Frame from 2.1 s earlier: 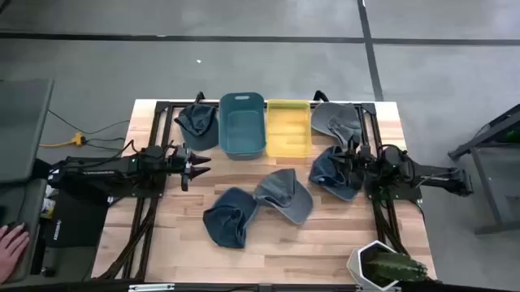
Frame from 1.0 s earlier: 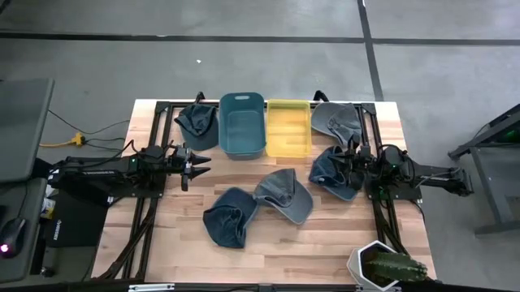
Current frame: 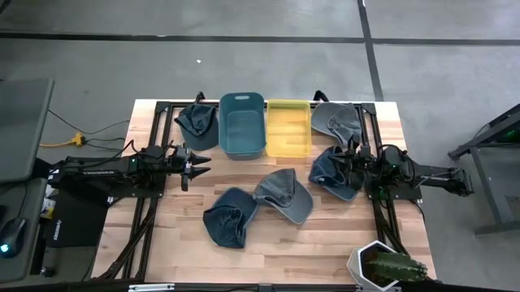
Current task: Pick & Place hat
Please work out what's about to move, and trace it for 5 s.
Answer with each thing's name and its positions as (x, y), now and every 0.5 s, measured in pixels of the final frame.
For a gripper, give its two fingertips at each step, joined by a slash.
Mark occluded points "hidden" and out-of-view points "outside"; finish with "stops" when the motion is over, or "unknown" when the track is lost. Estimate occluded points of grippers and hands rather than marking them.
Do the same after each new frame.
robot's left gripper: (210, 163)/(211, 169) (210, 157)/(210, 163) (190, 122)/(195, 126) (170, 101)/(184, 104) (164, 90)/(179, 88) (169, 103)/(184, 98) (174, 115)/(189, 110) (176, 121)/(190, 117) (178, 126)/(191, 121) (181, 127)/(194, 122) (188, 126)/(196, 122)

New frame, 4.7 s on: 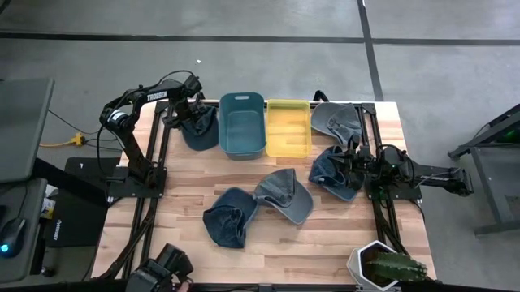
dark teal cap: (199, 127) (205, 125) (206, 125) (205, 122) (204, 112) (203, 98) (219, 100) (238, 106) (247, 114) (247, 124) (244, 129)
robot's left gripper: (182, 127)/(195, 122) (190, 125)/(195, 123) (191, 125)/(192, 125) (189, 115)/(189, 115) (187, 107)/(187, 107) (186, 93)/(186, 93) (203, 83)/(203, 83) (226, 95)/(226, 95) (236, 109)/(236, 109) (232, 111)/(233, 111) (229, 110)/(237, 109)

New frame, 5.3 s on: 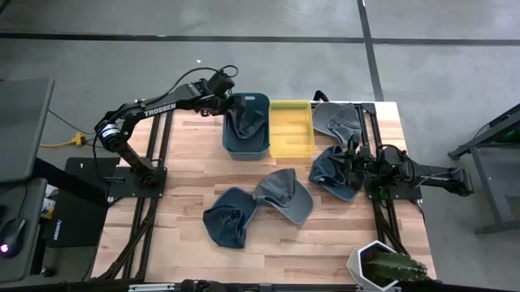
robot's left gripper: (228, 108)/(238, 106) (231, 95)/(242, 95) (220, 95)/(231, 97) (224, 125)/(233, 126) (217, 153)/(226, 153) (208, 163)/(218, 163) (209, 157)/(219, 157) (222, 148)/(231, 150) (228, 140)/(235, 144) (231, 141)/(236, 146) (224, 137)/(229, 144)
robot's right gripper: (327, 157)/(327, 157) (327, 157)/(327, 157) (327, 157)/(327, 157) (327, 156)/(327, 156) (329, 151)/(329, 150) (339, 141)/(339, 141) (349, 135)/(353, 131) (352, 133)/(362, 126) (346, 145)/(355, 140) (338, 147)/(348, 144) (321, 154)/(335, 151)

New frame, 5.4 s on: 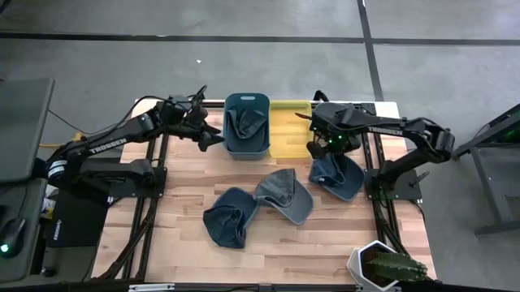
navy denim cap: (336, 173) (336, 173) (336, 173) (336, 173) (336, 175) (336, 181) (333, 184) (332, 184) (334, 173) (324, 153) (297, 132)
robot's left gripper: (221, 133)/(225, 139) (217, 131)/(221, 136) (216, 129)/(219, 135) (217, 128)/(220, 134) (216, 129)/(219, 135) (216, 129)/(219, 135) (216, 130)/(219, 135) (214, 127)/(218, 132) stops
robot's right gripper: (320, 159)/(334, 156) (325, 155)/(341, 153) (332, 151)/(348, 150) (331, 155)/(346, 154) (336, 163)/(351, 160) (337, 168)/(351, 166) (344, 168)/(346, 168) (345, 170)/(346, 170) (351, 159)/(351, 159) (330, 134)/(330, 134) (304, 115)/(304, 115)

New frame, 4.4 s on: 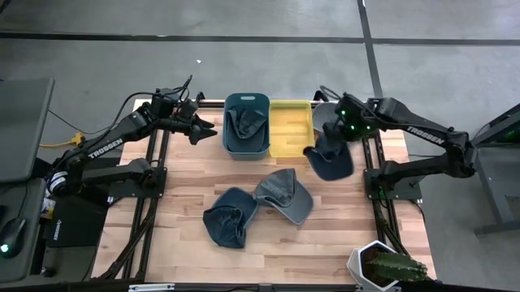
navy denim cap: (329, 157) (303, 136) (283, 123) (277, 117) (268, 114) (265, 112) (263, 114) (263, 113) (260, 110) (255, 114) (253, 114)
robot's left gripper: (214, 127)/(217, 132) (213, 125)/(216, 131) (213, 124)/(216, 130) (214, 112)/(218, 117) (222, 102)/(225, 102) (233, 106)/(237, 104) (245, 110)/(248, 108) (247, 113)/(251, 110) (246, 110)/(250, 108) (246, 108)/(250, 106) (246, 113)/(248, 112)
robot's right gripper: (336, 139)/(336, 139) (307, 117)/(308, 117) (294, 115)/(294, 115) (290, 109)/(290, 109) (281, 104)/(281, 104) (277, 103)/(277, 103) (275, 105)/(275, 105) (274, 104)/(274, 104) (272, 101)/(272, 101) (267, 104)/(267, 104) (266, 105)/(266, 105)

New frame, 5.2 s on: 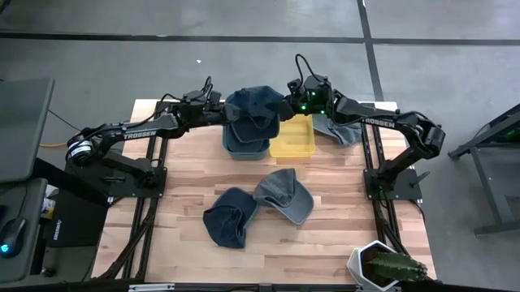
navy denim cap: (253, 113) (249, 110) (243, 113) (243, 116) (244, 119) stops
robot's left gripper: (247, 112)/(247, 112) (242, 109)/(242, 109) (235, 109)/(235, 109) (237, 109)/(237, 109) (239, 113)/(240, 112) (231, 111)/(240, 109) (222, 99)/(233, 100) (220, 99)/(231, 103) (214, 106)/(225, 109) (216, 131)/(226, 133) (214, 148)/(225, 150)
robot's right gripper: (266, 105)/(266, 105) (278, 93)/(281, 91) (292, 92)/(297, 89) (292, 94)/(298, 92) (293, 97)/(299, 94) (294, 102)/(300, 99) (292, 107)/(297, 103) (292, 108)/(297, 103) (294, 114)/(300, 109) (301, 120)/(306, 115) (311, 129)/(316, 124)

